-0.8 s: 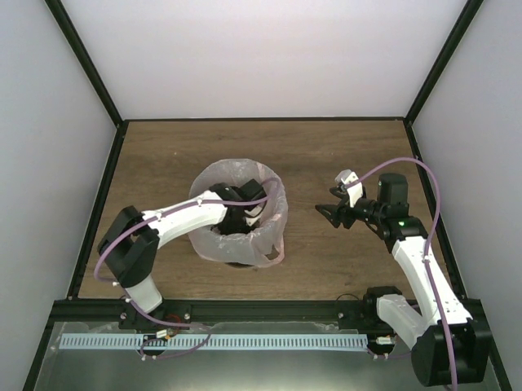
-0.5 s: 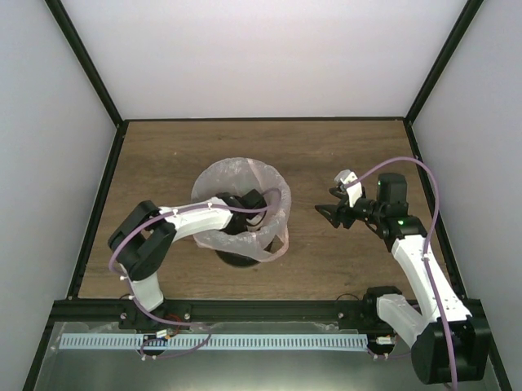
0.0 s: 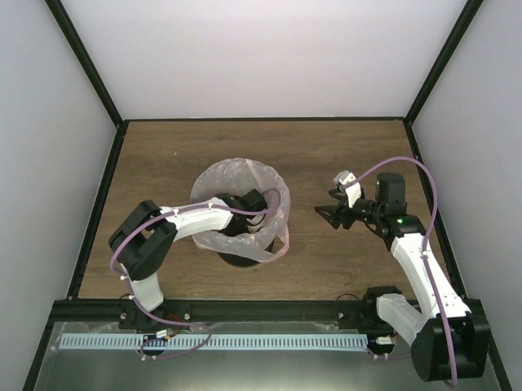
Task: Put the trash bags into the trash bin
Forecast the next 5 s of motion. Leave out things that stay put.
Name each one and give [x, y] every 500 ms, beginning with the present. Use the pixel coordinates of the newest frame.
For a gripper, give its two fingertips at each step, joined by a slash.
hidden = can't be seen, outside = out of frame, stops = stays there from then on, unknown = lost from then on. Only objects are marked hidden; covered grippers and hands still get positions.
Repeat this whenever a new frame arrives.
robot's left gripper: [243, 248]/[255, 256] [246, 236]/[259, 244] [254, 221]/[267, 229] [259, 224]/[272, 232] [256, 208]/[270, 215] [230, 230]/[243, 237] [231, 236]/[243, 243] [236, 212]/[251, 219] [242, 207]/[257, 214] [249, 192]/[264, 200] [191, 164]/[219, 171]

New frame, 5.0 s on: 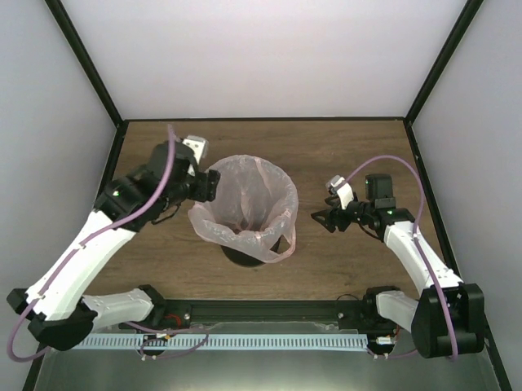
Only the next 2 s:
robot's left gripper: [192, 168]/[219, 175] [185, 199]/[211, 204] [184, 196]/[211, 200] [157, 170]/[195, 174] [151, 159]/[190, 160]
robot's right gripper: [312, 216]/[325, 201] [310, 218]/[323, 203] [310, 218]/[323, 203] [323, 179]/[349, 166] [346, 123]/[381, 118]

